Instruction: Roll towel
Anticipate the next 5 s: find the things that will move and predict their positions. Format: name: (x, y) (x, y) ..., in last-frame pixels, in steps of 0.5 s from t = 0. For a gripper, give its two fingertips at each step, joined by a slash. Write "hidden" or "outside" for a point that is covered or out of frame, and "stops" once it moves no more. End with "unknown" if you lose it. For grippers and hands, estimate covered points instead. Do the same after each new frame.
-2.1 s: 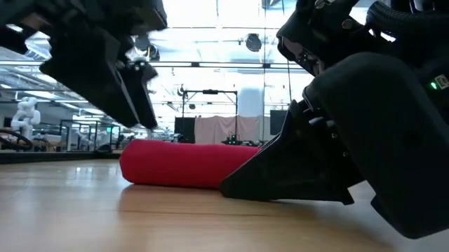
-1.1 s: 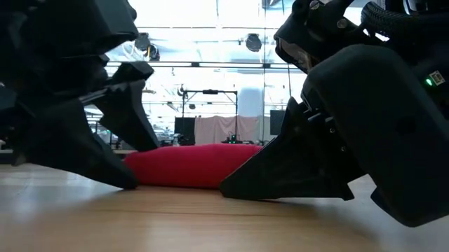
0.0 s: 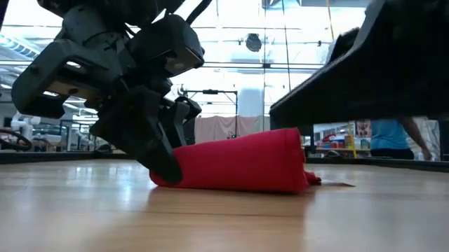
red rolled towel: (230, 165) (232, 167) (233, 169) (224, 167) (203, 164) (178, 159) (145, 159) (129, 163) (116, 163) (106, 163) (107, 163)
left gripper: (177, 182)/(185, 158) (178, 183)/(186, 158) (174, 175)/(183, 154) (210, 140)/(217, 132) (202, 130)/(210, 127) (158, 141)/(169, 138) (142, 143)/(152, 141) (127, 144)/(137, 142) (103, 131)/(114, 130) (70, 133)/(97, 126) (20, 172)/(86, 147)
right gripper: (271, 112)/(289, 113) (259, 142)/(275, 138) (257, 181)/(277, 165) (255, 193)/(275, 165) (237, 193)/(254, 163) (210, 191)/(221, 164) (180, 187)/(193, 165) (168, 185)/(180, 167) (165, 184)/(176, 169) stops

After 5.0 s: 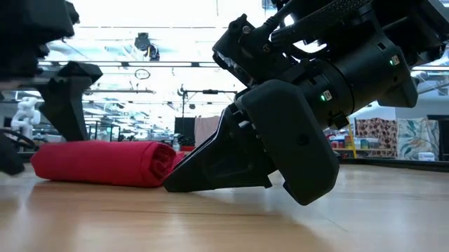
red rolled towel: (107, 163) (104, 163) (102, 163) (101, 163) (98, 162) (93, 161) (90, 160) (92, 161) stops
left gripper: (20, 172)/(86, 147) (33, 183)/(77, 154) (38, 183)/(76, 154) (43, 183)/(74, 153) (43, 168)/(75, 144) (36, 131)/(82, 120) (23, 142)/(76, 123) (42, 158)/(86, 130) (49, 168)/(77, 139) (53, 176)/(64, 149) (58, 177)/(65, 151)
right gripper: (164, 184)/(174, 172) (187, 181)/(196, 162) (159, 178)/(169, 164) (130, 175)/(142, 165) (109, 172)/(128, 166) (98, 169)/(131, 166) (93, 162)/(133, 165) (93, 154)/(138, 163) (102, 145)/(135, 151) (115, 136)/(130, 137) (107, 136)/(123, 136)

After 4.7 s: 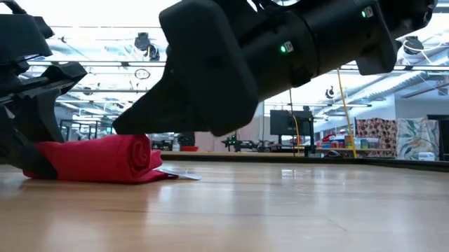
red rolled towel: (93, 161) (95, 162) (102, 162) (105, 162) (108, 163) (111, 163) (116, 162) (112, 161) (107, 161) (105, 162) (102, 162)
left gripper: (55, 177)/(62, 150) (59, 177)/(67, 152) (69, 177)/(77, 152) (74, 177)/(82, 152) (77, 177)/(84, 152) (82, 177)/(89, 152) (82, 161)/(95, 141) (64, 145)/(95, 127) (63, 167)/(94, 138) (77, 177)/(93, 147) (52, 157)/(88, 128)
right gripper: (113, 126)/(126, 127) (103, 143)/(120, 142) (106, 151)/(125, 150) (115, 156)/(132, 153) (112, 161)/(130, 157) (114, 168)/(133, 161) (126, 174)/(143, 164) (123, 169)/(148, 163) (116, 168)/(147, 162) (113, 167)/(146, 162) (112, 167)/(146, 162)

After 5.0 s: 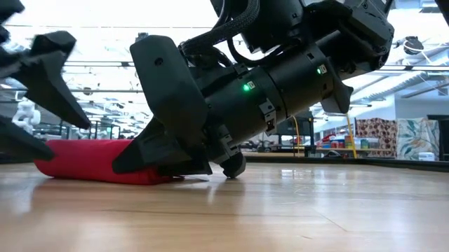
red rolled towel: (102, 162) (104, 163) (106, 163) (111, 162) (119, 162) (125, 162) (129, 162) (131, 162) (134, 163) stops
left gripper: (52, 157)/(88, 128) (62, 166)/(88, 139) (73, 175)/(87, 149) (83, 178)/(92, 154) (90, 177)/(99, 154) (92, 174)/(106, 152) (94, 171)/(110, 150) (98, 153)/(118, 137) (104, 125)/(129, 116) (94, 128)/(124, 113) (90, 160)/(122, 132)
right gripper: (112, 167)/(146, 162) (112, 166)/(146, 162) (112, 166)/(146, 162) (132, 171)/(159, 161) (138, 164)/(159, 156) (123, 161)/(146, 155) (128, 166)/(151, 158) (133, 167)/(156, 158) (134, 168)/(159, 160) (134, 167)/(163, 161) (133, 166)/(166, 161)

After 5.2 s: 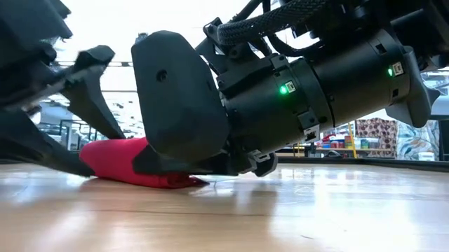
left gripper: (93, 174)/(125, 143) (103, 180)/(116, 150) (101, 177)/(114, 148) (101, 172)/(117, 146) (103, 172)/(118, 146) (104, 172)/(119, 146) (105, 172)/(119, 146) (114, 110)/(146, 115) (87, 133)/(129, 125) (80, 174)/(118, 147) (94, 179)/(112, 153)
right gripper: (133, 166)/(166, 161) (131, 166)/(164, 161) (145, 131)/(169, 133) (138, 126)/(161, 129) (140, 157)/(174, 151) (134, 143)/(169, 145) (149, 150)/(181, 150) (141, 157)/(176, 154) (134, 155)/(171, 156) (128, 154)/(167, 158) (131, 138)/(170, 144)

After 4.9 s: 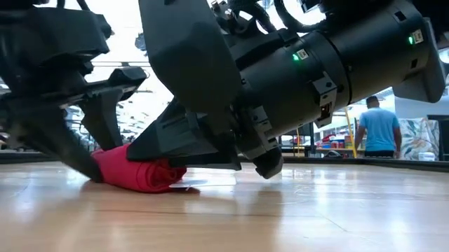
red rolled towel: (134, 168) (114, 165) (114, 163) (119, 168) (117, 170) (116, 172) (115, 174) (116, 175) (116, 174) (110, 175) (106, 176)
left gripper: (100, 181)/(118, 154) (66, 173)/(91, 150) (70, 168)/(96, 148) (76, 168)/(100, 148) (82, 143)/(114, 143) (93, 130)/(123, 141) (109, 146)/(123, 147) (115, 153)/(123, 150) (114, 155)/(124, 151) (106, 154)/(116, 150) (100, 154)/(111, 150)
right gripper: (127, 154)/(166, 158) (147, 74)/(183, 89) (139, 104)/(166, 111) (138, 136)/(159, 140) (132, 146)/(153, 150) (127, 150)/(149, 154) (127, 150)/(149, 154) (125, 140)/(144, 144) (122, 123)/(137, 127) (107, 136)/(125, 141) (98, 144)/(117, 149)

